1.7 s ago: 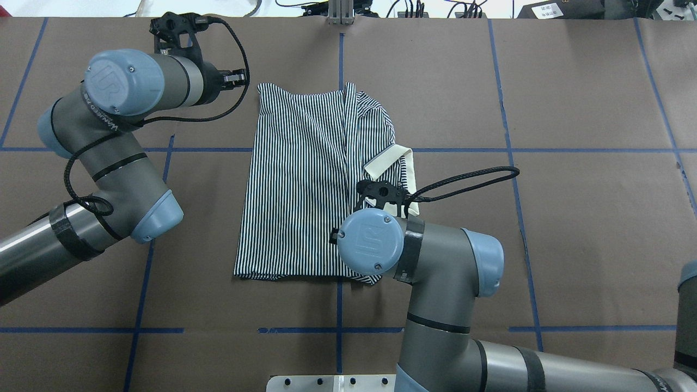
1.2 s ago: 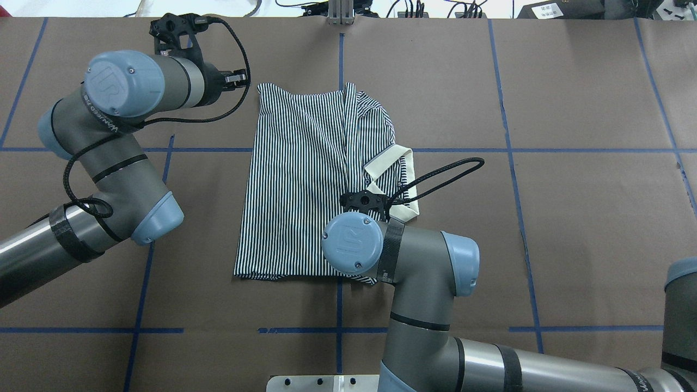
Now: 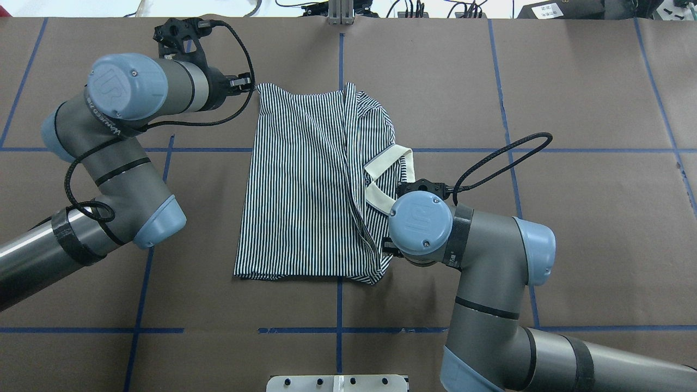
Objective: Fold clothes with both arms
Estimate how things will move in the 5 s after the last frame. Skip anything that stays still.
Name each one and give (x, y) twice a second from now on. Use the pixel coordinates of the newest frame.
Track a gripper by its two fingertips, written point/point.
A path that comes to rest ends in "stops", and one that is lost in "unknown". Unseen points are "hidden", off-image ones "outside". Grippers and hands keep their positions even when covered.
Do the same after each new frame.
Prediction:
robot's right gripper: (400, 252)/(443, 253) (357, 216)/(398, 219) (346, 208)/(385, 209) (350, 210)/(388, 211) (374, 205)/(413, 205) (403, 205)/(443, 205) (375, 168)/(414, 169) (349, 150)/(386, 151) (353, 150)/(389, 150) (382, 139)/(419, 135) (371, 141)/(410, 143)

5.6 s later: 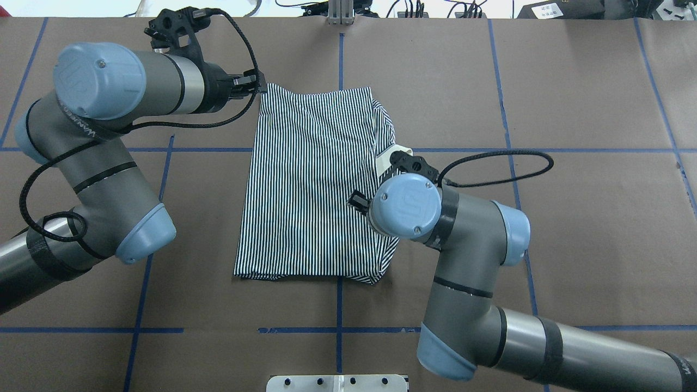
striped shirt with white collar: (320, 185) (320, 185) (320, 185) (320, 185) (320, 185) (320, 185) (321, 185) (324, 188) (330, 197) (333, 202) (333, 203)
robot's left gripper: (242, 93)/(264, 87) (241, 94)/(262, 89) (240, 95)/(262, 89) (241, 96)/(262, 89) (240, 96)/(262, 90) (240, 96)/(262, 90) (239, 97)/(260, 91) (237, 136)/(258, 127) (243, 237)/(266, 225) (244, 287)/(267, 275) (243, 298)/(265, 287)
robot's right gripper: (363, 207)/(399, 225) (360, 241)/(387, 266) (366, 259)/(390, 282) (369, 265)/(388, 284) (368, 263)/(386, 282) (375, 262)/(380, 267) (376, 261)/(377, 263) (384, 262)/(385, 263) (392, 272)/(394, 273) (395, 277)/(396, 278) (395, 277)/(397, 278)

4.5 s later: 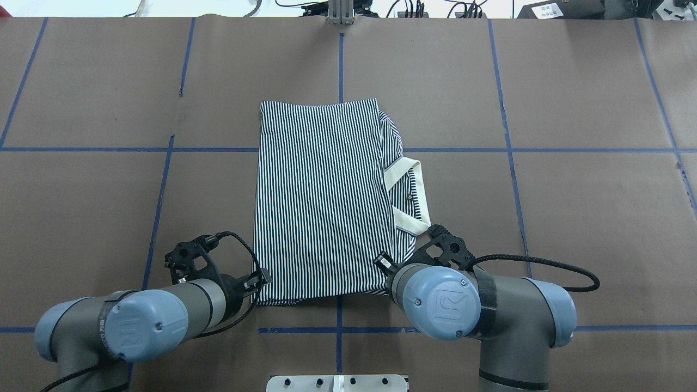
striped shirt with white collar: (333, 203) (333, 203) (333, 203) (333, 203) (339, 212) (344, 214) (343, 190) (342, 183) (342, 174) stops
robot's left gripper: (244, 289)/(267, 277) (244, 298)/(265, 287) (247, 304)/(266, 295) (259, 304)/(259, 304) (264, 298)/(264, 298) (264, 274)/(265, 274) (261, 194)/(261, 194) (262, 155)/(262, 155) (258, 112)/(262, 110) (248, 85)/(267, 78) (179, 78)/(197, 78)
robot's right gripper: (395, 277)/(396, 278) (395, 277)/(397, 278) (396, 277)/(397, 279) (396, 277)/(397, 278) (398, 283)/(400, 284) (418, 279)/(419, 281) (404, 188)/(405, 190) (394, 149)/(395, 150) (386, 111)/(393, 118) (381, 66)/(410, 88) (470, 77)/(506, 93)

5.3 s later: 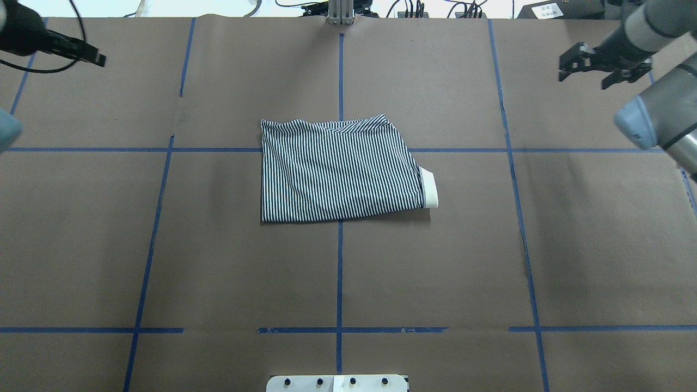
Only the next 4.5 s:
robot's left gripper: (80, 58)/(101, 63) outside outside outside outside outside outside outside outside outside
robot's right gripper: (565, 78)/(604, 85) outside outside outside outside outside outside outside outside outside

